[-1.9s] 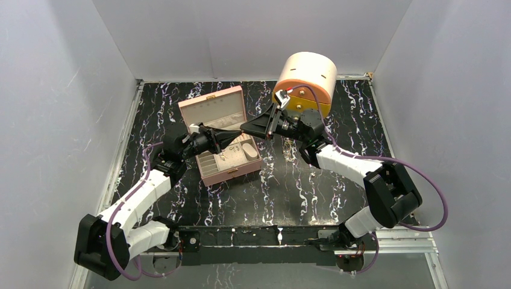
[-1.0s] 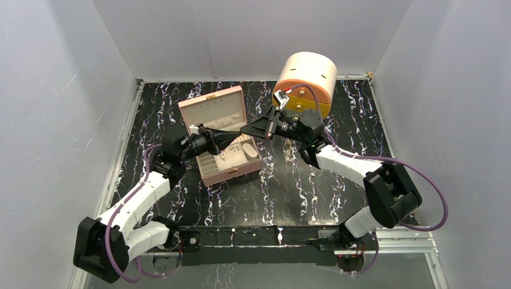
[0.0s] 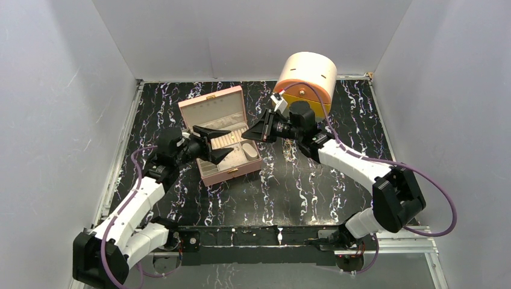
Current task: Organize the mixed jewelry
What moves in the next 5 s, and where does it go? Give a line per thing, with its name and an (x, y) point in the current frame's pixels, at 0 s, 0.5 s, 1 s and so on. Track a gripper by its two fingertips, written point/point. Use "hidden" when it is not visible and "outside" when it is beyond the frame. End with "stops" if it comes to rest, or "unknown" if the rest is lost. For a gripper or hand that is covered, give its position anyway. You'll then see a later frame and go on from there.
robot's left gripper: (233, 148)/(230, 132) (196, 170)/(207, 156) (198, 180)/(210, 167) (198, 181)/(209, 170) (196, 181)/(208, 170) (196, 182)/(208, 172) (195, 183)/(207, 172) (195, 183)/(207, 172) (195, 181)/(207, 171) (193, 174)/(206, 164) (192, 150)/(210, 143)
robot's right gripper: (242, 135)/(243, 135) (232, 141)/(233, 141) (230, 147)/(231, 147) (230, 150)/(231, 150) (231, 150)/(232, 150) (231, 150)/(232, 150) (230, 151)/(231, 151) (231, 151)/(232, 151) (229, 152)/(232, 151) (226, 151)/(234, 148) (281, 142)/(292, 145)

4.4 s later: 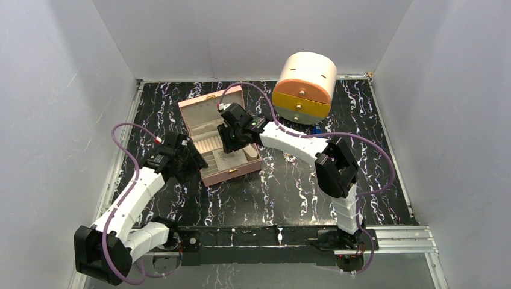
robot's left gripper: (193, 176)/(207, 166) (190, 156)/(208, 147) (231, 145)/(248, 144) (250, 152)/(267, 151) (249, 151)/(266, 150) (249, 150)/(265, 151) (256, 154)/(272, 155) (276, 159)/(285, 158) (286, 155)/(293, 154) (288, 156)/(290, 156) (286, 159)/(289, 158)
robot's right gripper: (225, 151)/(233, 148) (269, 141)/(280, 142) (312, 160)/(320, 166) (316, 169)/(320, 171) (315, 171)/(319, 173) (315, 174)/(317, 176) (311, 175)/(311, 175) (298, 162)/(298, 162) (291, 157)/(291, 157) (289, 155)/(289, 155) (288, 152)/(288, 152)

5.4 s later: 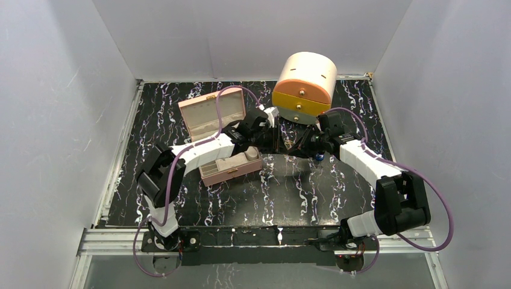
robot's left gripper: (283, 153)/(288, 153) (283, 150)/(288, 150) (284, 151)/(287, 151) (283, 153)/(286, 153) (284, 152)/(285, 152) (284, 149)/(285, 149) (285, 130)/(286, 130) (290, 116)/(291, 115) (291, 115)/(291, 114) (290, 115)/(291, 114) (284, 122)/(287, 116)
robot's right gripper: (288, 152)/(288, 152) (287, 153)/(287, 153) (287, 153)/(287, 153) (286, 153)/(286, 153) (286, 152)/(286, 152) (286, 145)/(291, 151) (290, 120)/(294, 134) (294, 110)/(293, 121) (292, 110)/(291, 116) (292, 113)/(291, 114) (291, 115)/(291, 116)

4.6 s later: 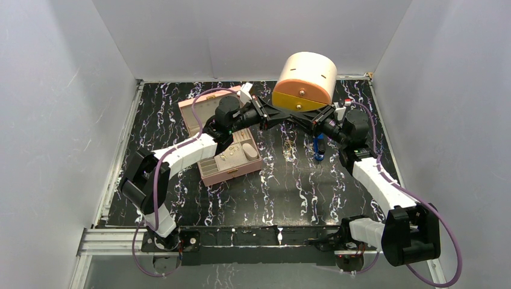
robot's left gripper: (290, 116)/(291, 115) (278, 123)/(283, 116) (214, 139)/(231, 129) (190, 171)/(209, 161) (190, 171)/(210, 162) (186, 173)/(205, 164) stops
robot's right gripper: (292, 114)/(291, 115) (291, 115)/(291, 116) (253, 128)/(253, 128) (228, 150)/(229, 150) (226, 148)/(227, 148) (228, 153)/(229, 153) (227, 155)/(229, 155) (224, 157)/(225, 157) (227, 154)/(228, 153) stops

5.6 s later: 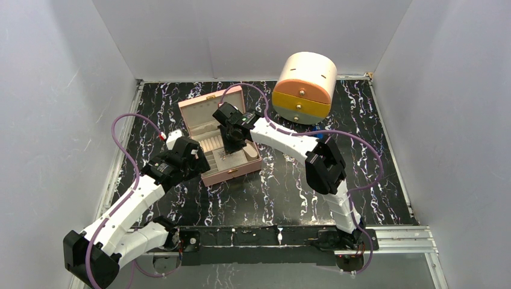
gold chain jewelry: (289, 150) (289, 150) (289, 150) (289, 150) (289, 150) (289, 150) (289, 150) (289, 150) (289, 151) (288, 152) (294, 160)
robot's left gripper: (186, 174)/(205, 165) (186, 174)/(205, 165) (186, 174)/(205, 165) (186, 174)/(205, 165) (186, 174)/(205, 165) (188, 158)/(208, 149) (194, 144)/(214, 135) (204, 143)/(223, 134) (207, 141)/(226, 133) stops
robot's right gripper: (228, 153)/(229, 153) (228, 154)/(230, 154) (228, 154)/(229, 154) (226, 154)/(230, 154) (224, 154)/(230, 153) (254, 132)/(264, 133) (288, 140)/(298, 142) (289, 144)/(293, 144) (290, 141)/(293, 141) (290, 146)/(294, 146) (294, 150)/(294, 150)

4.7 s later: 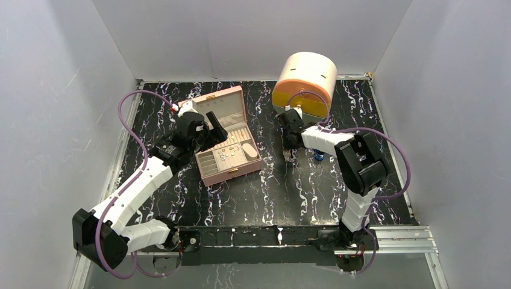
gold chain jewelry: (288, 152) (298, 166) (306, 178) (307, 184) (307, 184) (307, 184) (307, 184) (307, 184) (304, 184) stops
robot's right gripper: (290, 146)/(291, 146) (302, 158)/(302, 158) (314, 179)/(314, 179) (312, 176)/(317, 177) (312, 172)/(317, 173) (309, 175)/(318, 176) (310, 174)/(318, 175) (312, 179)/(320, 180) (302, 180)/(319, 181) (297, 178)/(315, 178) (303, 172)/(310, 172)

